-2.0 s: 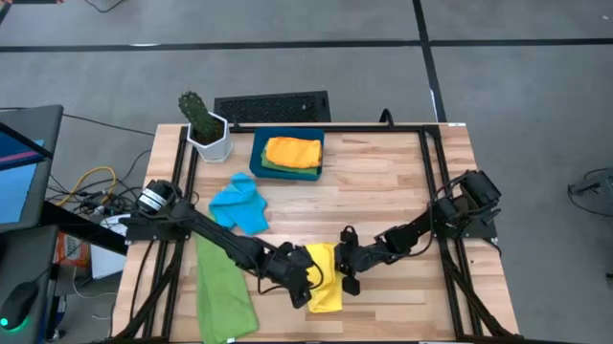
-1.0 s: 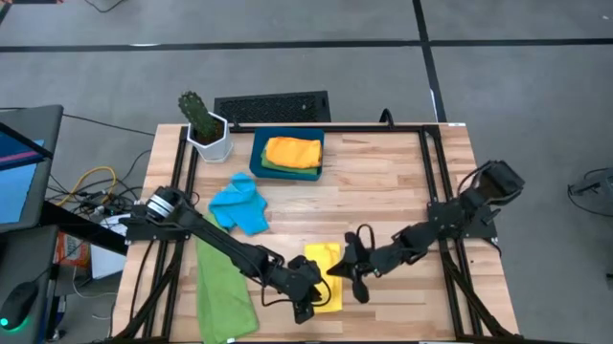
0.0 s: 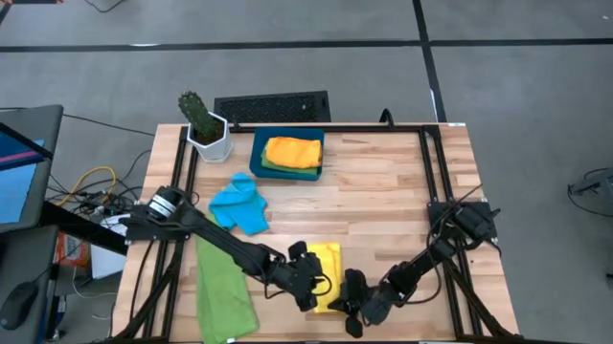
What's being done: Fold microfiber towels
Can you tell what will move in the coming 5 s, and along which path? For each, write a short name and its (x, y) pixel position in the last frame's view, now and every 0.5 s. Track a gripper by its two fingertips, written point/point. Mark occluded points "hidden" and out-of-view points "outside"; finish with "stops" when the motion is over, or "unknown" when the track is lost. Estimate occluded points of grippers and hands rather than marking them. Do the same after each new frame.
yellow microfiber towel: (324, 277) (331, 281) (334, 279) (336, 277) (343, 271) (345, 269) (346, 273) (347, 277) (347, 277) (347, 275) (341, 264)
robot's left gripper: (323, 275)/(324, 279) (329, 275)/(330, 278) (333, 273)/(334, 276) (337, 255)/(338, 258) (332, 252)/(332, 256) (325, 263)/(326, 267) (325, 263)/(327, 267) (320, 265)/(321, 269) (313, 262)/(314, 266) (303, 260)/(305, 264) (282, 235)/(284, 238)
robot's right gripper: (332, 308)/(332, 307) (338, 313)/(338, 312) (324, 307)/(324, 306) (330, 311)/(330, 309) (333, 307)/(333, 305) (343, 266)/(343, 264) (348, 242)/(348, 241) (354, 243)/(355, 240) (349, 253)/(349, 235) (353, 258)/(354, 242) (351, 252)/(351, 251)

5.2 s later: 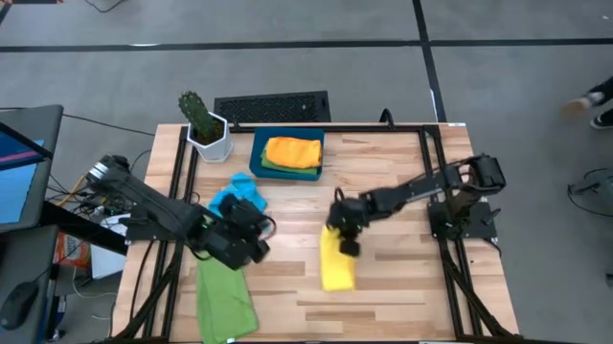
yellow microfiber towel: (337, 258) (281, 185) (272, 149) (277, 146) (284, 148) stops
blue microfiber towel: (239, 204) (237, 203) (240, 203) (240, 204) (240, 204) (240, 204) (240, 204) (240, 204) (240, 204) (248, 210) (262, 219)
robot's left gripper: (267, 218)/(269, 222) (229, 179)/(232, 182) (215, 169)/(218, 172) (215, 166)/(217, 169) (214, 164)/(217, 167) (217, 169)/(220, 172) (237, 203)/(240, 206) (240, 188)/(245, 196) (245, 195)/(249, 204) (251, 200)/(252, 200) (261, 201)/(261, 201)
robot's right gripper: (338, 237)/(338, 236) (287, 170)/(288, 170) (283, 139)/(284, 139) (302, 138)/(303, 138) (305, 147)/(311, 146) (304, 135)/(316, 130) (312, 144)/(322, 133) (336, 146)/(345, 134) (340, 157)/(348, 144) (340, 162)/(349, 148) (318, 190)/(321, 174)

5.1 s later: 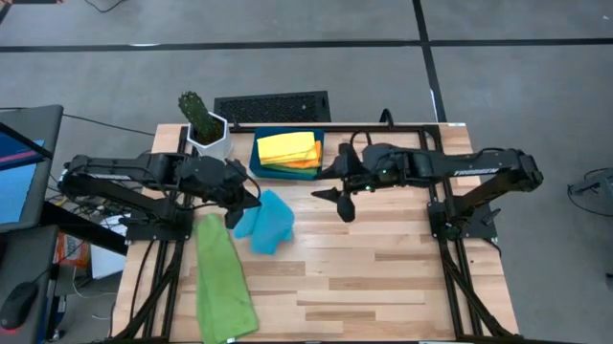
blue microfiber towel: (264, 221) (266, 213) (267, 208) (268, 213) (268, 210) (268, 207) (273, 207) (294, 219) (303, 232) stops
robot's left gripper: (262, 203)/(262, 203) (264, 193)/(264, 194) (265, 193)/(266, 193) (266, 191)/(266, 192) (266, 191)/(266, 191) (264, 190)/(264, 190) (280, 186)/(281, 187) (288, 177)/(290, 182) (308, 209)/(311, 214) (316, 232)/(317, 238) (320, 228)/(322, 242)
robot's right gripper: (312, 194)/(313, 177) (309, 216)/(311, 202) (290, 226)/(293, 217) (282, 234)/(286, 226) (274, 228)/(277, 222) (285, 230)/(286, 230) (316, 199)/(317, 197) (316, 217)/(323, 204) (330, 228)/(336, 214) (354, 225)/(360, 211) (364, 212)/(371, 198)

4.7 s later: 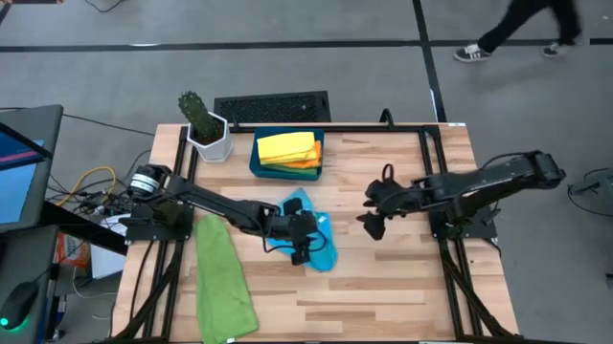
blue microfiber towel: (303, 232) (303, 232) (303, 232) (303, 232) (306, 238) (310, 247) (316, 239) (320, 232) (322, 238) stops
robot's left gripper: (315, 230)/(316, 238) (320, 228)/(323, 242) (320, 222)/(322, 234) (321, 222)/(322, 225) (325, 228)/(325, 228) (309, 250)/(309, 250) (311, 230)/(311, 230) (316, 223)/(316, 223) (311, 244)/(311, 244) stops
robot's right gripper: (357, 219)/(364, 205) (367, 211)/(374, 197) (368, 211)/(375, 197) (369, 211)/(376, 197) (360, 221)/(364, 206) (341, 227)/(339, 209) (335, 250)/(329, 232) (330, 238)/(327, 220) (333, 230)/(330, 212) (341, 256)/(338, 241) (337, 252)/(339, 236)

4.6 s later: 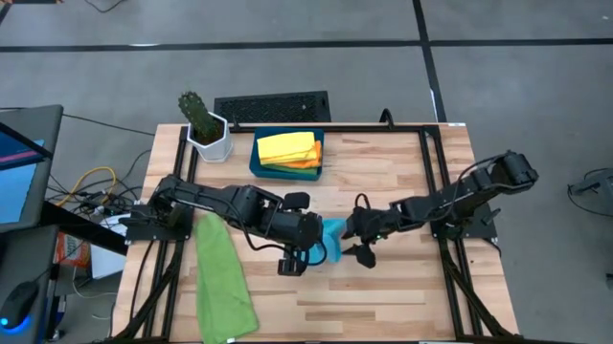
blue microfiber towel: (323, 240) (322, 240) (322, 240) (337, 211) (351, 181) (366, 152) (340, 199) (340, 255) (338, 242) (332, 170) (319, 157)
robot's left gripper: (311, 241)/(311, 241) (311, 240)/(311, 240) (312, 239)/(312, 239) (307, 241)/(307, 241) (304, 204)/(304, 204) (305, 142)/(305, 142) (292, 223)/(292, 223) (279, 287)/(279, 287) (291, 261)/(291, 261) (270, 150)/(270, 150) (269, 142)/(269, 142)
robot's right gripper: (343, 254)/(342, 238) (337, 251)/(340, 236) (333, 250)/(336, 239) (343, 236)/(343, 236) (380, 176)/(380, 176) (407, 125)/(407, 125) (392, 213)/(392, 212) (381, 278)/(381, 278) (366, 261)/(366, 261) (404, 111)/(404, 111) (377, 121)/(378, 121)

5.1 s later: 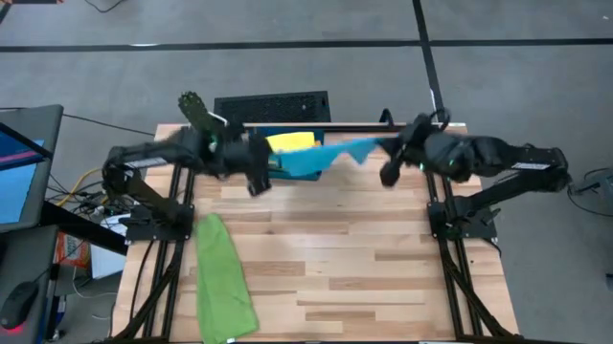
blue microfiber towel: (316, 158) (323, 226) (337, 230) (357, 191) (370, 165) (355, 191) (342, 215) stops
robot's left gripper: (263, 159)/(263, 159) (270, 259)/(270, 259) (274, 298)/(274, 298) (262, 202)/(262, 202) (253, 147)/(253, 147) (292, 210)/(293, 212) (294, 215)/(301, 227) (312, 216)/(316, 230) (328, 226)/(330, 240) (333, 247)/(332, 254) (330, 247)/(330, 247)
robot's right gripper: (374, 141)/(374, 141) (374, 245)/(374, 244) (374, 290)/(374, 290) (379, 195)/(380, 194) (401, 134)/(401, 133) (377, 171)/(377, 171) (359, 187)/(359, 186) (349, 196)/(349, 196) stops

